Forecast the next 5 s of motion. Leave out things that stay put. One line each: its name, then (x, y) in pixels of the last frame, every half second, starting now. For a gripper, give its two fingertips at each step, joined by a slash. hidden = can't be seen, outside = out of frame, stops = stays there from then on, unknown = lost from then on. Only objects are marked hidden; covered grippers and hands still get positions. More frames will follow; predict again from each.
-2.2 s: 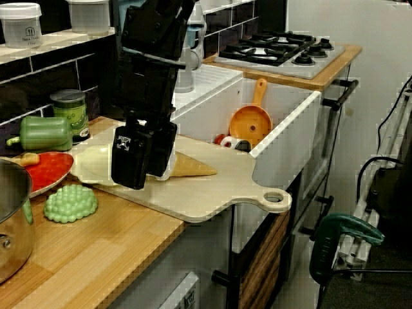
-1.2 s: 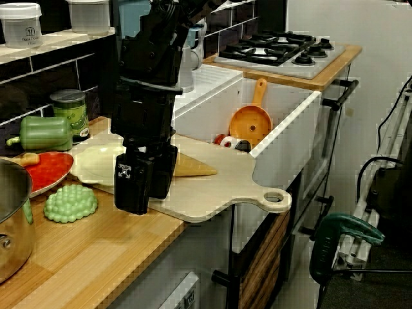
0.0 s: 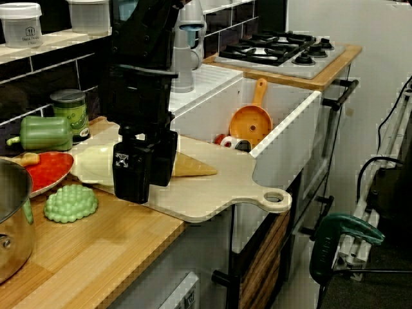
toy ice cream cone: (176, 164) (175, 161) (174, 158) (173, 140) hidden hidden hidden hidden hidden hidden hidden
black robot gripper: (131, 201)/(158, 185) (135, 191)/(155, 180) (138, 180)/(152, 174) (155, 151)/(161, 146) (168, 131)/(174, 127) (166, 120)/(172, 117) (146, 132)/(158, 121) (131, 142)/(147, 126) (121, 146)/(138, 129) (111, 150)/(129, 133) (102, 156)/(121, 138)

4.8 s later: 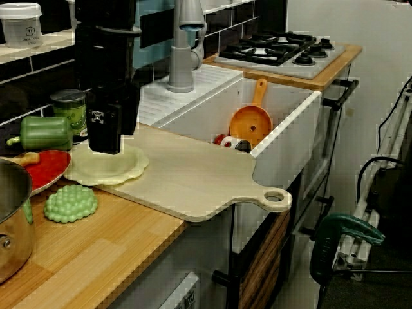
black robot gripper: (104, 153)/(124, 135) (98, 162)/(116, 144) (93, 168)/(110, 151) (92, 170)/(108, 154) (95, 165)/(107, 155) (98, 161)/(105, 156) (99, 164)/(105, 160) (100, 169)/(106, 165) (102, 172)/(108, 168) (109, 172)/(115, 169) (120, 172)/(126, 169)

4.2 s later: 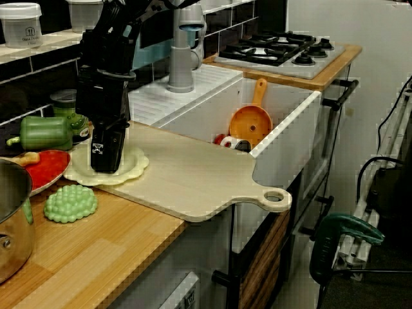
pale yellow scalloped plate: (106, 164) (110, 164) (115, 163) (119, 163) (121, 165) stops
black robot gripper: (103, 172)/(109, 169) (113, 172)/(119, 169) (124, 172)/(130, 169) (134, 172)/(140, 169) (149, 173)/(154, 170) (160, 172)/(164, 169) (154, 165)/(159, 162) (148, 158)/(153, 155) (135, 165)/(141, 162) (119, 176)/(126, 173) (104, 186)/(112, 184)

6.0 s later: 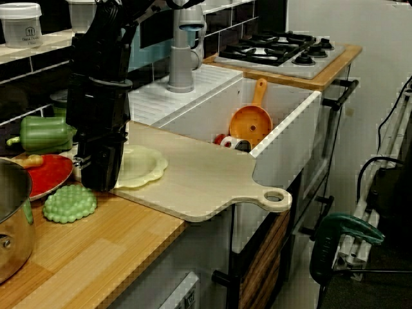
pale yellow scalloped plate: (124, 166) (124, 166) (124, 166) (124, 166) (124, 166) (124, 162) (125, 157) (125, 153) stops
green toy grapes: (70, 203) (70, 203) (69, 204) (68, 205) (68, 205) (71, 202) (74, 199) (78, 196) stops
black robot gripper: (95, 191)/(104, 189) (93, 187)/(102, 185) (90, 186)/(99, 185) (87, 191)/(96, 189) (84, 195)/(93, 194) (98, 188)/(107, 187) (111, 182)/(120, 180) (125, 175)/(134, 173) (126, 169)/(135, 167) (117, 157)/(125, 155) (101, 151)/(109, 150)

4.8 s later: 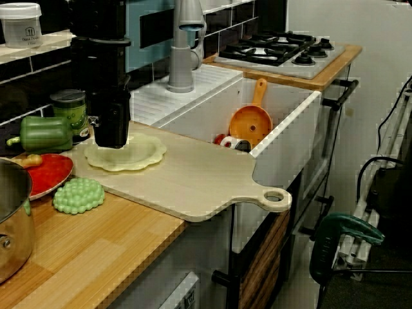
pale yellow scalloped plate: (125, 152) (125, 152) (125, 152) (125, 152) (125, 152) (125, 152) (130, 149) (136, 145) (139, 143) stops
green toy grapes: (79, 196) (79, 196) (79, 196) (81, 196) (84, 198) (88, 199) (90, 200) (93, 201) stops
red bowl: (35, 176) (35, 177) (35, 177) (34, 175) (32, 169) (30, 164) stops
toy chicken drumstick: (12, 169) (12, 169) (12, 169) (17, 170) (25, 172) (34, 174) (41, 180) (48, 187) stops
black robot gripper: (108, 147)/(117, 146) (89, 157)/(97, 155) (71, 167)/(78, 164) (65, 173)/(72, 170) (69, 177)/(75, 174) (72, 181)/(79, 178) (88, 179)/(94, 175) (108, 174)/(113, 170) (114, 170)/(119, 166) (114, 166)/(120, 163) (111, 161)/(117, 159)

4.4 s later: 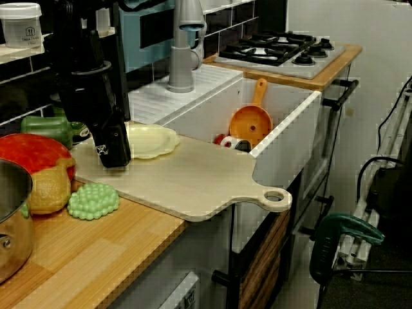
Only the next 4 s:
pale yellow scalloped plate: (140, 141) (140, 141) (140, 141) (140, 141) (140, 141) (140, 141) (140, 141) (142, 140) (151, 136)
black robot gripper: (115, 167)/(120, 164) (111, 162)/(118, 159) (108, 157)/(115, 155) (104, 152)/(113, 151) (103, 155)/(112, 154) (101, 160)/(110, 159) (99, 164)/(108, 163) (99, 166)/(108, 166) (113, 161)/(122, 160)

